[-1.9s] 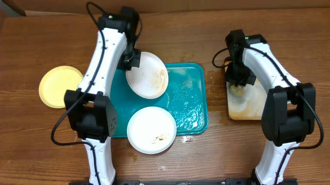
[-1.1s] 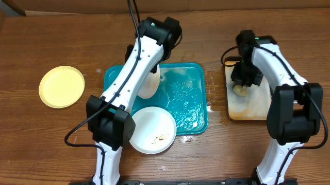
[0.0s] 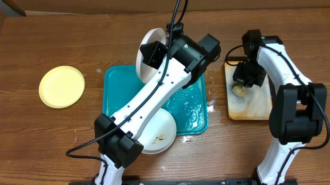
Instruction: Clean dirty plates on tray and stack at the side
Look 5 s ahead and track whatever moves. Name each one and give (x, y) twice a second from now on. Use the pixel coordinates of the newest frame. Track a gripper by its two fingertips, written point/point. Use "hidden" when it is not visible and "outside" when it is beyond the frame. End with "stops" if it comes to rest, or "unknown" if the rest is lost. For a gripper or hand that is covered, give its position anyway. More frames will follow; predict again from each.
pink plate: (151, 55) (151, 55) (152, 58) (140, 62) (91, 71) (65, 86) (58, 94) (62, 87) (71, 85) (67, 82) (63, 80)
yellow plate: (62, 87) (62, 87) (62, 87) (62, 87) (62, 87) (62, 87) (62, 87) (65, 81) (68, 77) stops
robot's left gripper: (141, 49)/(141, 49) (141, 49)/(141, 49) (142, 51)/(142, 51) (124, 61)/(125, 61) (58, 72)/(59, 72) (52, 111)/(52, 111) (40, 114)/(40, 114) (50, 109)/(50, 109) (59, 105)/(59, 105) (44, 92)/(44, 92) (44, 97)/(44, 97)

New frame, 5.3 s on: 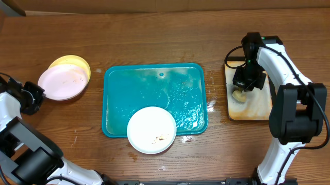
pink plate: (63, 82) (68, 75) stops
white plate: (152, 130) (152, 130) (152, 130) (152, 130) (152, 131) (155, 133) (152, 101) stops
yellow sponge: (239, 96) (239, 96) (239, 96) (239, 95) (238, 94) (238, 94) (237, 94) (241, 96) (240, 92) (225, 81) (182, 81)
robot's left gripper: (43, 95)/(43, 95) (46, 94)/(48, 90) (70, 84)/(75, 79) (116, 98)/(126, 95) (124, 119)/(138, 118) (131, 132)/(131, 132) (129, 106)/(129, 106) (127, 106)/(127, 106) stops
robot's right gripper: (243, 91)/(243, 91) (243, 92)/(243, 92) (243, 91)/(243, 91) (243, 90)/(243, 90) (242, 90)/(242, 90) (241, 89)/(241, 89) (241, 89)/(241, 89) (243, 93)/(243, 93) (242, 95)/(242, 95) (232, 75)/(232, 75) (182, 81)/(182, 81)

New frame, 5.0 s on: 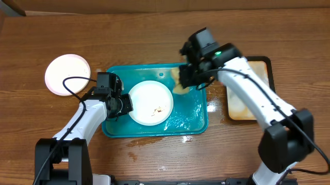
white plate: (150, 103) (150, 103) (151, 103) (153, 104) (154, 105) (154, 107) (153, 108) (157, 105) (158, 104) stops
yellow sponge: (179, 81) (161, 95) (151, 106) (165, 108) (163, 94) (158, 106) (155, 116) (174, 107) (174, 107) (174, 106) (175, 89)
robot's left gripper: (127, 108)/(127, 108) (127, 108)/(127, 108) (128, 108)/(128, 108) (129, 108)/(129, 108) (129, 109)/(129, 109) (129, 109)/(129, 109) (129, 110)/(129, 110) (125, 113)/(134, 110) (129, 110)/(136, 108) (137, 106)/(137, 106) (137, 107)/(137, 107)
robot's right gripper: (180, 83)/(180, 83) (153, 107)/(153, 107) (154, 108)/(154, 108) (175, 106)/(175, 106) (159, 86)/(159, 86) (149, 104)/(149, 104) (159, 116)/(159, 116) (179, 105)/(179, 105) (179, 104)/(179, 104) (179, 103)/(179, 103) (179, 84)/(179, 84)

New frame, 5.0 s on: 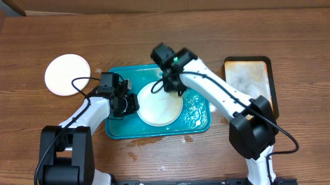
white plate: (160, 103) (152, 90) (145, 83) (137, 77) (129, 71) (128, 71) (125, 71) (124, 69) (124, 68) (126, 59) (122, 55)
yellow sponge: (174, 90) (200, 81) (223, 78) (234, 86) (241, 97) (243, 97) (243, 97) (244, 95) stops
robot's left gripper: (137, 107)/(137, 107) (129, 103)/(129, 103) (119, 81)/(119, 81) (113, 80)/(113, 80) (110, 74)/(110, 74) (111, 72)/(111, 72) (108, 68)/(109, 68) (108, 64)/(108, 64) (109, 64)/(109, 64) (111, 61)/(111, 61) (96, 56)/(96, 56)
robot's right gripper: (180, 87)/(180, 87) (201, 77)/(201, 77) (230, 72)/(230, 72) (245, 90)/(245, 90) (246, 93)/(246, 93) (236, 90)/(257, 95) (236, 89)/(260, 95) (241, 88)/(265, 96) (240, 89)/(264, 97) (240, 89)/(263, 97) (237, 89)/(261, 97)

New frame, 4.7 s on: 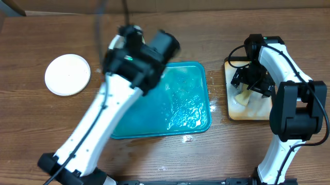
white plate: (126, 53) (109, 55) (81, 59) (73, 73) (68, 75) (66, 74) (69, 76) stops
robot's left gripper: (105, 57)/(105, 57) (79, 58)/(79, 58) (68, 76)/(68, 76) (52, 92)/(52, 92) (52, 91)/(52, 91) (49, 91)/(49, 91) (47, 100)/(56, 84) (45, 81)/(58, 62) (70, 55)/(98, 45) (112, 72)/(144, 74) (111, 71)/(143, 74)
robot's right gripper: (238, 89)/(262, 98) (233, 86)/(256, 93) (230, 67)/(254, 74) (233, 63)/(260, 70) (226, 70)/(253, 74) (224, 74)/(251, 78) (224, 73)/(252, 77) (226, 71)/(254, 73) (242, 75)/(274, 79) (245, 74)/(277, 79) (245, 74)/(277, 79)

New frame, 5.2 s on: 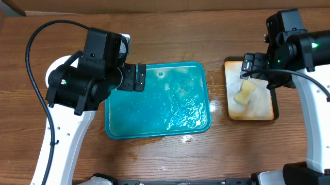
robot's left gripper: (111, 71)/(143, 74) (110, 75)/(142, 78) (103, 78)/(136, 80) (49, 80)/(92, 75) (63, 93)/(100, 89) (83, 113)/(114, 111) (92, 114)/(119, 111) (93, 112)/(118, 108) stops

